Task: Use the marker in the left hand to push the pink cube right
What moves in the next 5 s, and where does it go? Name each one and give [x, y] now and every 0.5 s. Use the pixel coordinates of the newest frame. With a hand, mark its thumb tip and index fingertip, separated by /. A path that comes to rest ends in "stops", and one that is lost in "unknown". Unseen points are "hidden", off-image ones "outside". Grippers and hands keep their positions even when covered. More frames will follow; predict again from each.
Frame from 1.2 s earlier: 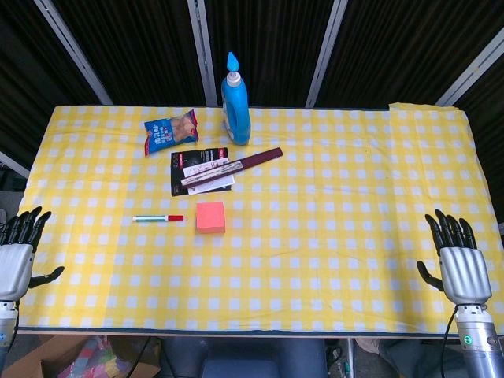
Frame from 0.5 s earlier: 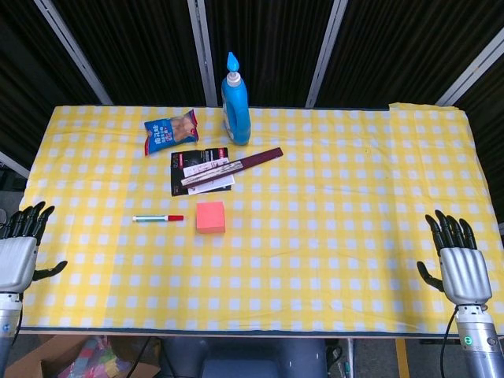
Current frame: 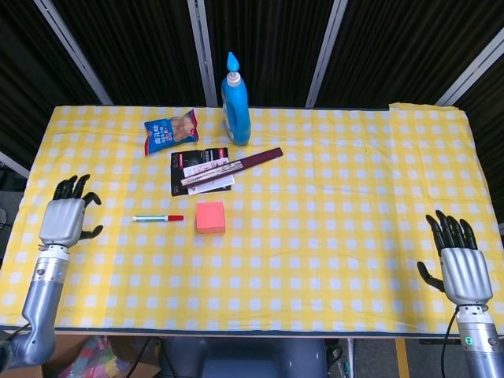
red-capped marker: [158, 218] [158, 218] [158, 218] [159, 218] [158, 216] [142, 211] [148, 214] [174, 216] [201, 222] [204, 222] [217, 225]
pink cube: [210, 217] [210, 217] [210, 217] [210, 217] [210, 217] [210, 217] [210, 217] [215, 217] [241, 224] [245, 225] [256, 227]
left robot hand: [102, 227]/[100, 203] [127, 223]/[126, 205] [142, 221]/[142, 208] [148, 221]/[148, 211] [147, 219]/[148, 212] [130, 214]/[130, 207] [136, 217]/[136, 210] [166, 219]/[166, 212] [192, 224]/[193, 217] [193, 224]/[194, 217] [207, 227]/[207, 219]
right robot hand: [419, 262]/[428, 216] [419, 262]/[428, 216] [423, 264]/[431, 218] [428, 269]/[436, 222] [422, 268]/[430, 221] [420, 266]/[429, 219] stops

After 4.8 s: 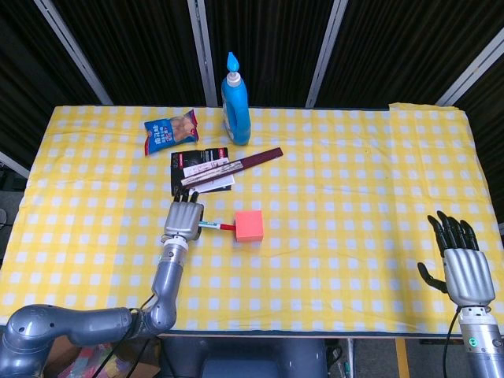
red-capped marker: [210, 225] [231, 224] [226, 224] [236, 226] [258, 230] [271, 235] [242, 222] [191, 216] [161, 219] stops
pink cube: [249, 226] [269, 228] [273, 229] [280, 231] [296, 235] [310, 237] stops
left robot hand: [200, 227]/[201, 220] [220, 226]/[220, 219] [215, 225]/[216, 218] [225, 228]/[226, 221] [247, 232]/[248, 224] [259, 235]/[261, 228] [230, 224]/[232, 217] [179, 218]/[179, 211] [147, 223]/[147, 209] [133, 229]/[132, 186] [96, 230]/[89, 176]

